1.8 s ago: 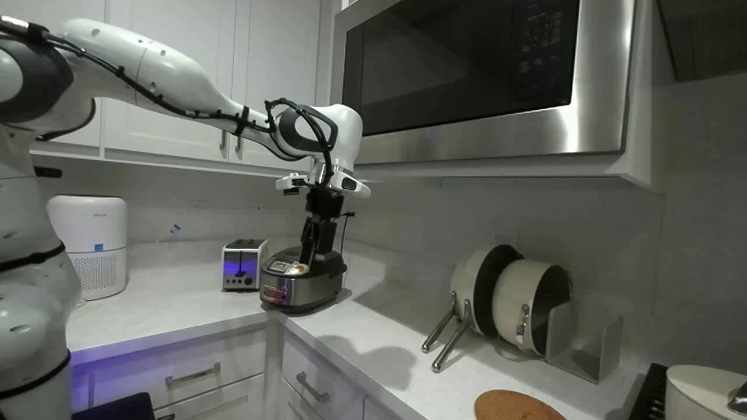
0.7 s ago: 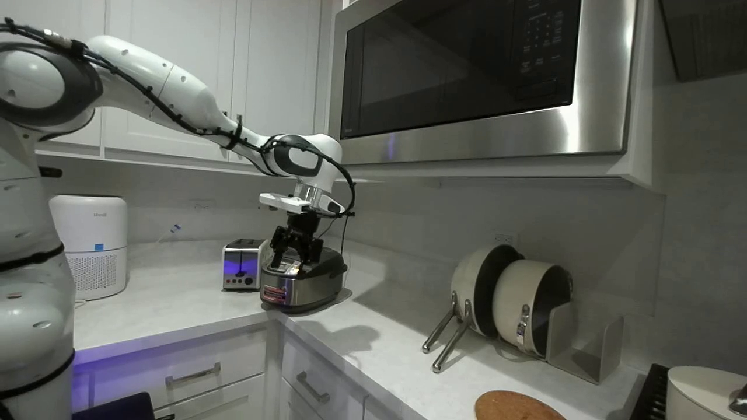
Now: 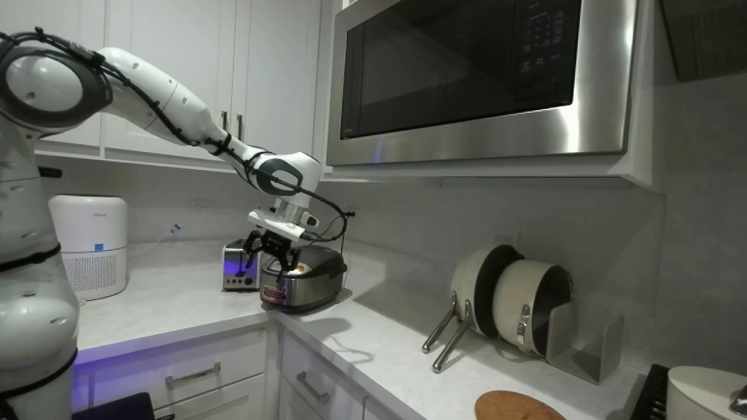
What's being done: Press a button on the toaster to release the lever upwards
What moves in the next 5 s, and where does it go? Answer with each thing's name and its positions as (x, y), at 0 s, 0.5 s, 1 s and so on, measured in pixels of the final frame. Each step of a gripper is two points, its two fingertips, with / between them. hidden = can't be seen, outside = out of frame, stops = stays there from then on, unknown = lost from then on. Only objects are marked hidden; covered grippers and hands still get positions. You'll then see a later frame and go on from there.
gripper: (279, 281)/(250, 269) (270, 281)/(242, 271) (259, 270)/(232, 262) (254, 256)/(228, 250) (250, 255)/(223, 250) (250, 259)/(222, 256) (239, 264)/(211, 261) (235, 265)/(208, 264) (232, 269)/(211, 268) (224, 275)/(218, 274) (221, 279)/(221, 279)

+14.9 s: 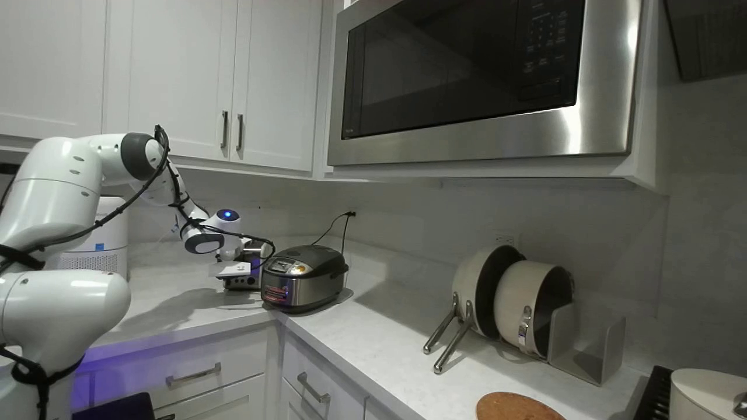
gripper: (230, 284)/(229, 284) (230, 284)/(230, 284) (231, 284)/(230, 284) (232, 283)/(232, 284) (234, 282)/(234, 282) (234, 282)/(234, 282) (231, 282)/(230, 282) (230, 283)/(230, 283) (233, 284)/(233, 284) (220, 272)/(220, 271) (225, 266)/(225, 265)

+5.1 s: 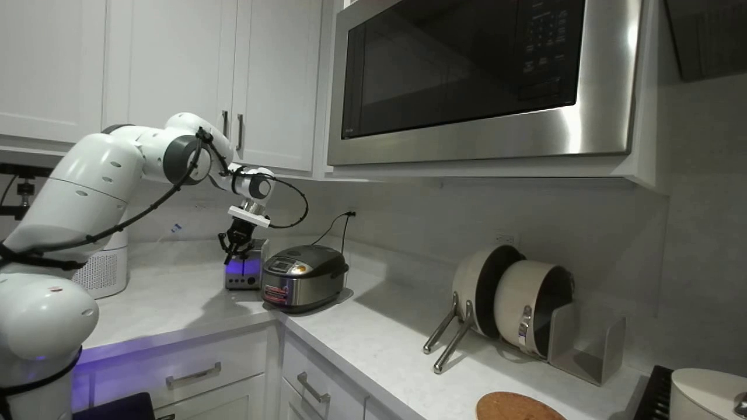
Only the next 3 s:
gripper: (226, 265)/(226, 265) (234, 257)/(222, 253) (253, 251)/(229, 244) (252, 251)/(228, 244) (240, 250)/(214, 243) (211, 241)/(182, 237) (197, 232)/(166, 230)

